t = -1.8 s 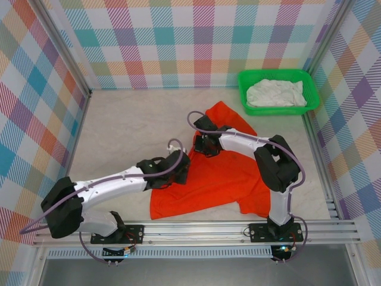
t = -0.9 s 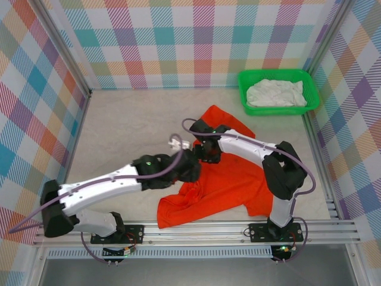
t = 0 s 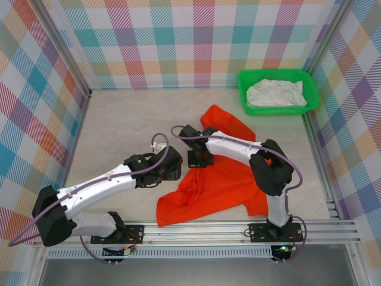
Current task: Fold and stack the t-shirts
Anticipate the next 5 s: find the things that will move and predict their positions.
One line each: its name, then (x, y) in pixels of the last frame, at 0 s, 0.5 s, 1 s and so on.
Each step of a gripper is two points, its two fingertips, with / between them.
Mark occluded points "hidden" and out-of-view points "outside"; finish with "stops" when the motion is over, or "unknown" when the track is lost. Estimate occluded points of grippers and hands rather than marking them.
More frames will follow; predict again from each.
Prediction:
orange-red t-shirt: (223, 175) (223, 175) (223, 175) (223, 175) (223, 175) (218, 172) (213, 169) (202, 161) (192, 155) (188, 152) (188, 152)
robot's left gripper: (157, 168)/(175, 169) (178, 181)/(186, 181) (183, 180)/(187, 180) (183, 179)/(186, 179) (183, 180)/(184, 180) (179, 179)/(179, 179) (160, 145)/(160, 145) (137, 119)/(137, 119) (128, 108)/(136, 108) (122, 127)/(128, 125) (143, 169)/(145, 168)
robot's right gripper: (199, 166)/(199, 166) (202, 166)/(202, 166) (201, 166)/(202, 166) (201, 166)/(201, 166) (201, 166)/(201, 166) (197, 166)/(205, 166) (200, 160)/(217, 161) (220, 167)/(237, 170) (222, 170)/(238, 174) (228, 166)/(240, 169) (231, 176)/(235, 177)

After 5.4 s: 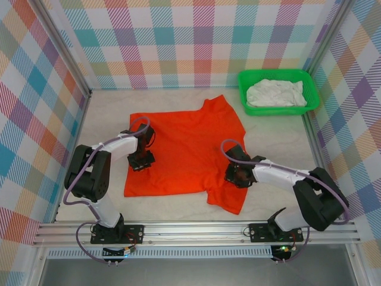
orange-red t-shirt: (189, 153) (192, 156) (192, 157) (192, 157) (192, 157) (192, 158) (191, 160) (190, 161) (187, 163) (185, 164) (184, 165)
robot's left gripper: (143, 169)/(145, 168) (141, 170)/(145, 168) (133, 116)/(142, 113) (136, 116)/(142, 114) (138, 119)/(143, 118) (144, 122)/(144, 122) (144, 126)/(144, 126) stops
robot's right gripper: (229, 179)/(233, 181) (236, 182)/(244, 185) (229, 170)/(241, 172) (227, 175)/(238, 176) (223, 172)/(234, 173) (219, 131)/(231, 132) (225, 134)/(233, 135) (213, 144)/(213, 144) (211, 136)/(211, 136) (192, 150)/(192, 150) (201, 139)/(213, 140)

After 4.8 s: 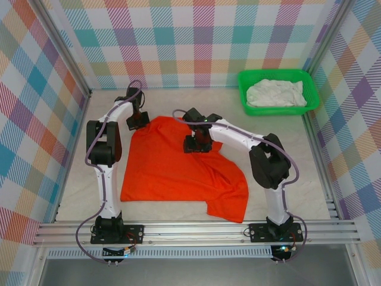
orange-red t-shirt: (184, 165) (184, 165) (184, 165) (184, 165) (184, 165) (188, 155) (199, 132) (208, 137) (206, 168) (198, 170) (191, 151)
robot's left gripper: (143, 128)/(143, 128) (143, 127)/(144, 127) (144, 127)/(144, 127) (144, 127)/(144, 127) (144, 127)/(144, 127) (144, 122)/(144, 122) (118, 81)/(118, 81) (96, 99)/(96, 99) (85, 114)/(85, 114) (108, 110)/(108, 110) (130, 112)/(130, 112)
robot's right gripper: (189, 151)/(199, 151) (227, 128)/(237, 133) (222, 131)/(231, 138) (223, 130)/(228, 135) (225, 132)/(225, 132) (231, 115)/(231, 115) (264, 84)/(264, 84) (314, 99)/(314, 99) (338, 127)/(338, 127) (273, 85)/(273, 85) (230, 79)/(231, 79)

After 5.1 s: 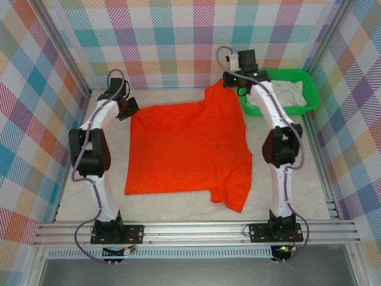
robot's left gripper: (132, 112)/(132, 112) (135, 108)/(135, 108) (134, 110)/(134, 110) (134, 115)/(134, 115) (135, 123)/(135, 123) (135, 127)/(135, 127) (127, 119)/(136, 115) (127, 115)/(130, 113) (130, 126)/(131, 126) (131, 130)/(131, 130) (132, 130)/(132, 130)
robot's right gripper: (226, 78)/(226, 78) (222, 87)/(222, 87) (225, 90)/(225, 90) (227, 100)/(228, 100) (230, 114)/(230, 114) (233, 127)/(233, 127) (235, 133)/(235, 133) (230, 144)/(238, 145) (223, 120)/(227, 121) (216, 132)/(216, 133) (212, 142)/(212, 143)

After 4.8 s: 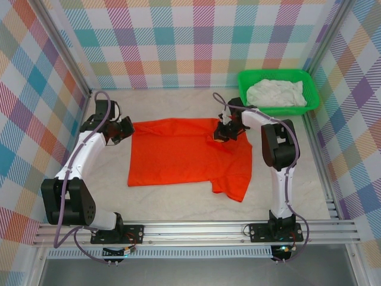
robot's left gripper: (132, 130)/(132, 130) (129, 136)/(131, 135) (125, 167)/(128, 164) (125, 190)/(131, 184) (127, 188)/(133, 182) (128, 186)/(128, 186) (129, 185)/(129, 185) (132, 180)/(132, 180) (135, 173)/(135, 173) stops
robot's right gripper: (214, 140)/(214, 140) (210, 145)/(211, 145) (212, 132)/(217, 133) (217, 142)/(224, 143) (218, 143)/(225, 143) (225, 139)/(232, 137) (226, 168)/(233, 156) (241, 207)/(240, 194) (237, 208)/(235, 198) (232, 199)/(232, 199) (231, 184)/(231, 183)

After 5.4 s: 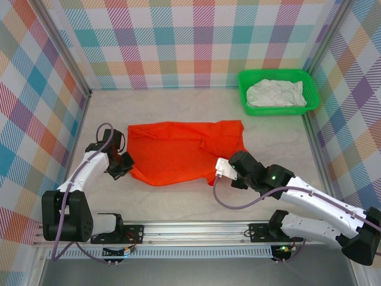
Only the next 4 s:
orange-red t-shirt: (188, 153) (187, 150) (187, 147) (186, 146) (186, 146) (186, 145) (185, 146) (182, 146) (179, 147)
robot's left gripper: (129, 171)/(129, 171) (127, 167)/(127, 167) (127, 161)/(127, 161) (126, 160)/(127, 159) (118, 161)/(129, 151) (115, 154)/(120, 149) (136, 149)/(137, 149) (138, 156)/(138, 156) (143, 176)/(143, 175)
robot's right gripper: (233, 169)/(233, 169) (236, 153)/(236, 153) (234, 143)/(234, 143) (231, 141)/(232, 140) (233, 134)/(239, 131) (235, 136)/(242, 136) (232, 157)/(233, 157) (228, 153)/(229, 153) (221, 130)/(222, 130)

